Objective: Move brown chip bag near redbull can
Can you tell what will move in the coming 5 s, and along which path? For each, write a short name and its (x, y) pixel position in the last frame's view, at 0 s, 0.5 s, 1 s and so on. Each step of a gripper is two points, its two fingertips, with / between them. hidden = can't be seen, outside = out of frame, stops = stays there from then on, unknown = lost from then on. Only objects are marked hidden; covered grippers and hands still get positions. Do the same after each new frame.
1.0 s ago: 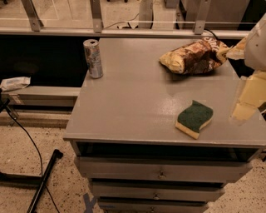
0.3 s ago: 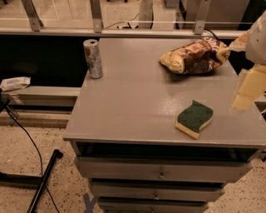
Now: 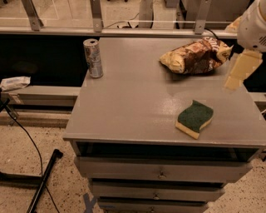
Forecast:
brown chip bag: (195, 57) (195, 57) (195, 57) (196, 58) (198, 57) (200, 49) (192, 36) (179, 30) (165, 34) (159, 40) (151, 47)
robot gripper with yellow fingers: (229, 89)/(223, 32) (216, 72)/(215, 20) (205, 68)/(204, 22) (194, 67)/(193, 42) (193, 59)/(192, 46) (195, 46)/(194, 38) (187, 31)/(187, 24) (174, 24)/(174, 17) (161, 29)/(161, 22) (154, 35)/(155, 28) (147, 42)/(147, 35)

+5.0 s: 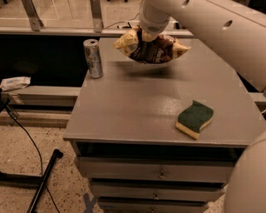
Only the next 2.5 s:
brown chip bag: (151, 47) (146, 53) (144, 55) stops
robot gripper with yellow fingers: (147, 42)/(147, 35) (142, 48)/(143, 41) (140, 53)/(141, 42) (139, 56)/(141, 42) (138, 64)/(141, 39) (138, 71)/(141, 36)

